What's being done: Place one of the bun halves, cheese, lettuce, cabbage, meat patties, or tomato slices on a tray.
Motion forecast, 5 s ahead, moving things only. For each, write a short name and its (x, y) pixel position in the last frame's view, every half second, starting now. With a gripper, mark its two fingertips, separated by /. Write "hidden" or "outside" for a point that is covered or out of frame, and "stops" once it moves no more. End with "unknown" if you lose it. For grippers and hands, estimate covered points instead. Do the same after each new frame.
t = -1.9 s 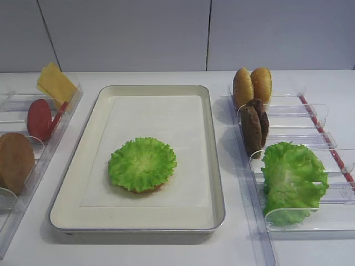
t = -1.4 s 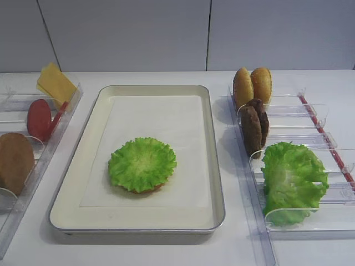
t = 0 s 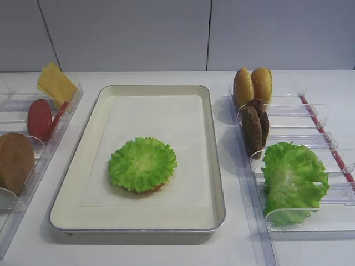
red tomato slice: (57, 119) (57, 119) (57, 119) (57, 119) (57, 119) (59, 116) (67, 99) (75, 83) (99, 113) (128, 144) (143, 141)
robot's left gripper: outside outside/(17, 102) (37, 109)/(62, 112) (47, 113)/(70, 117) (52, 119)/(73, 123) (51, 118)/(54, 119) (47, 102)/(50, 103) (73, 74)/(76, 74) (85, 113)/(88, 112) (127, 146)/(129, 145) (141, 148)/(142, 146)

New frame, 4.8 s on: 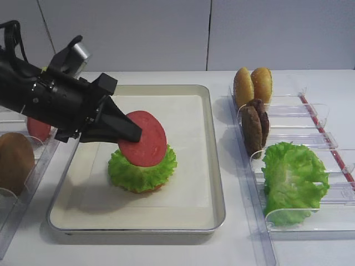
red tomato slice: (142, 139) (144, 144) (146, 151) (147, 157) (146, 159) (143, 161) (142, 163) stops
robot's left gripper: (138, 139)/(140, 137) (143, 149)/(144, 147) (143, 154)/(144, 152) (143, 158)/(145, 157) (138, 163)/(145, 157) (125, 164)/(134, 159) (118, 160)/(129, 155) (109, 149)/(120, 145) (61, 117)/(74, 116) outside outside

